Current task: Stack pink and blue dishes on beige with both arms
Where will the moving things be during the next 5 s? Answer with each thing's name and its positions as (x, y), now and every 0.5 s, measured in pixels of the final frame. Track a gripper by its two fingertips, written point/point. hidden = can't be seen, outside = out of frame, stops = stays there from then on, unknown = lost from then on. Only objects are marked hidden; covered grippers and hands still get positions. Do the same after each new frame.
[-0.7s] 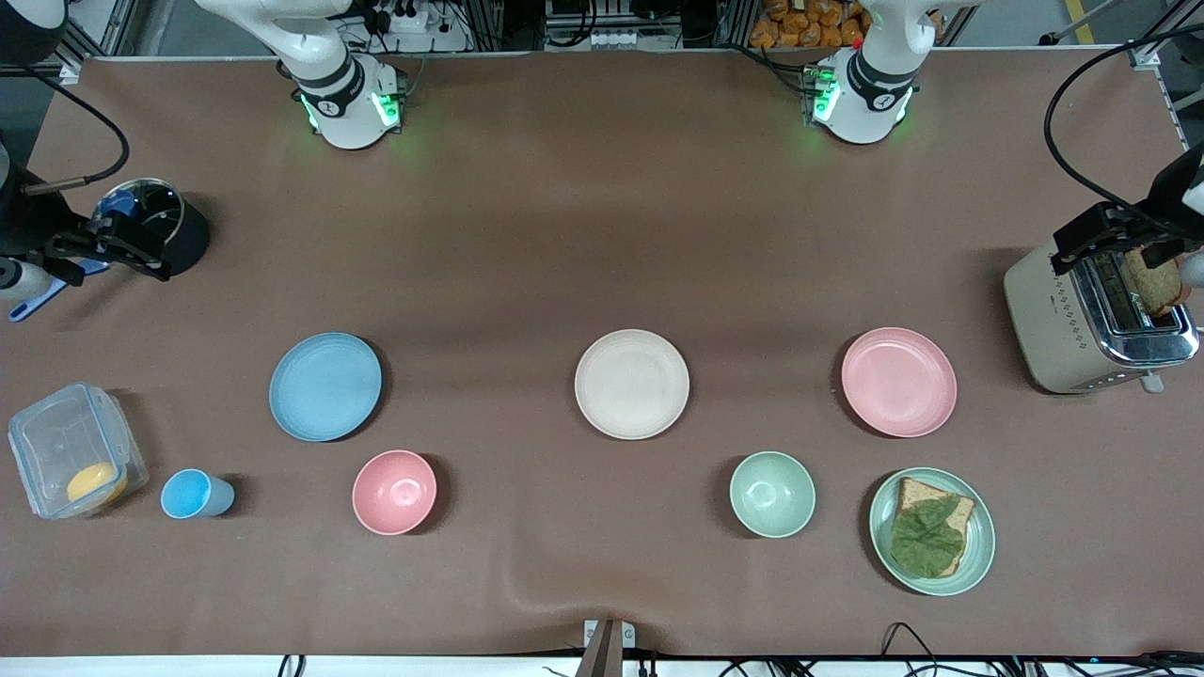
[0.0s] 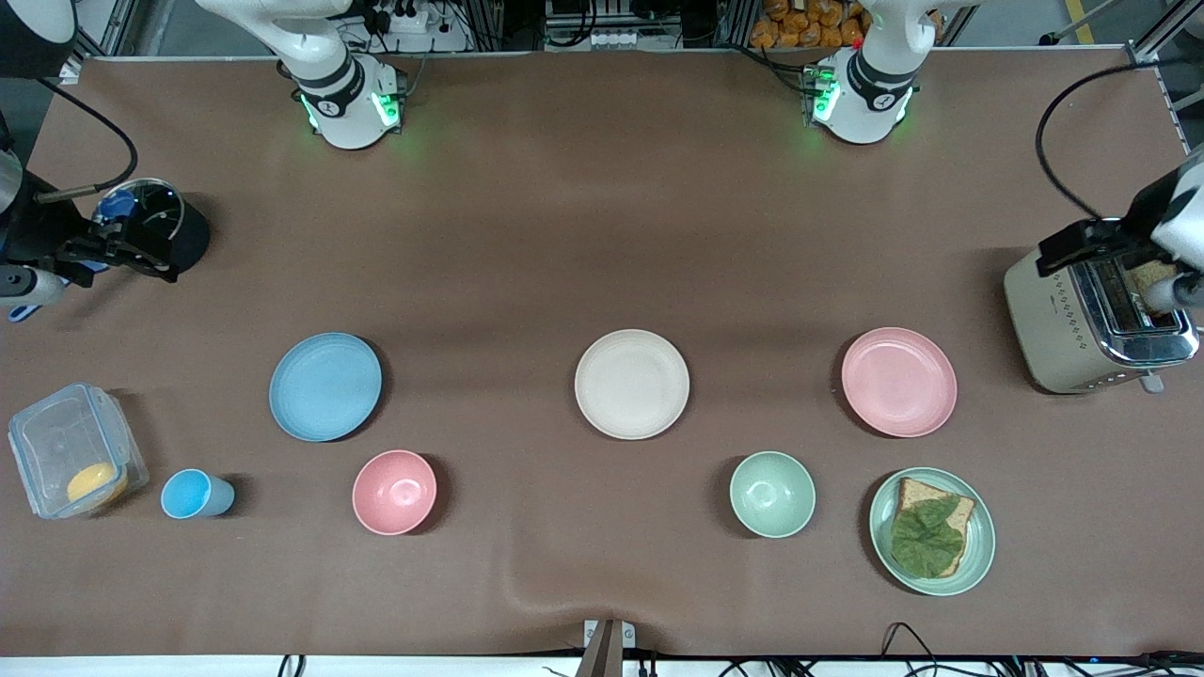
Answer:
pink plate: (899, 382) (899, 382) (899, 382) (899, 382) (899, 382) (903, 388) (882, 389) (803, 370) (718, 354) (673, 363) (638, 371)
blue plate: (325, 385) (325, 385) (325, 385) (325, 385) (325, 385) (325, 385) (331, 386) (336, 385) (341, 384) (361, 390) (378, 395)
robot's left gripper: (1044, 270)/(1122, 262) (968, 342)/(1028, 329) (943, 358)/(991, 343) (941, 372)/(984, 355) (942, 374)/(979, 359) (950, 374)/(961, 369) (937, 380)/(940, 379) (857, 351)/(860, 350) (765, 327)/(767, 326) (692, 326)/(694, 325) (687, 348)/(689, 347)
robot's right gripper: (97, 281)/(174, 276) (107, 308)/(179, 306) (162, 361)/(225, 359) (196, 377)/(252, 377) (244, 385)/(293, 386) (266, 372)/(310, 374) (285, 378)/(299, 379) (282, 384)/(285, 384) (281, 384)/(284, 384) (309, 395)/(312, 394) (319, 396)/(322, 396)

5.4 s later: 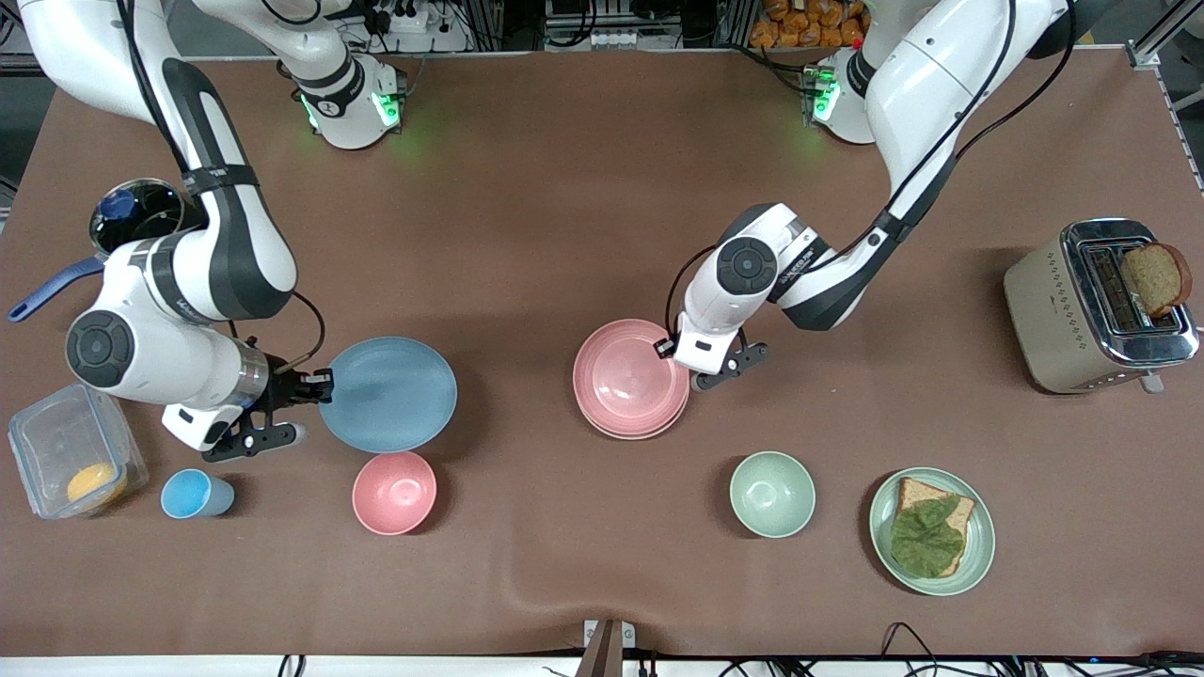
blue plate: (388, 395) (408, 395) (431, 395) (497, 392) (583, 396) (625, 393) stops
robot's left gripper: (678, 351)/(680, 350) (671, 366)/(692, 355) (731, 406)/(779, 379) (903, 415)/(963, 386) (1024, 361)/(1096, 336) (1133, 244)/outside (1153, 217)/outside (1116, 223)/(1201, 208) (1095, 239)/(1178, 224) (1095, 243)/(1177, 228) (1067, 242)/(1151, 232)
robot's right gripper: (325, 397)/(328, 397) (346, 398)/(349, 398) (366, 398)/(368, 397) (447, 384)/(449, 384) (539, 385)/(542, 385) (574, 377)/(577, 377) (571, 374)/(585, 376) (481, 392)/(530, 392) (330, 399)/(390, 393) (220, 353)/(287, 343) (101, 300)/(174, 293)

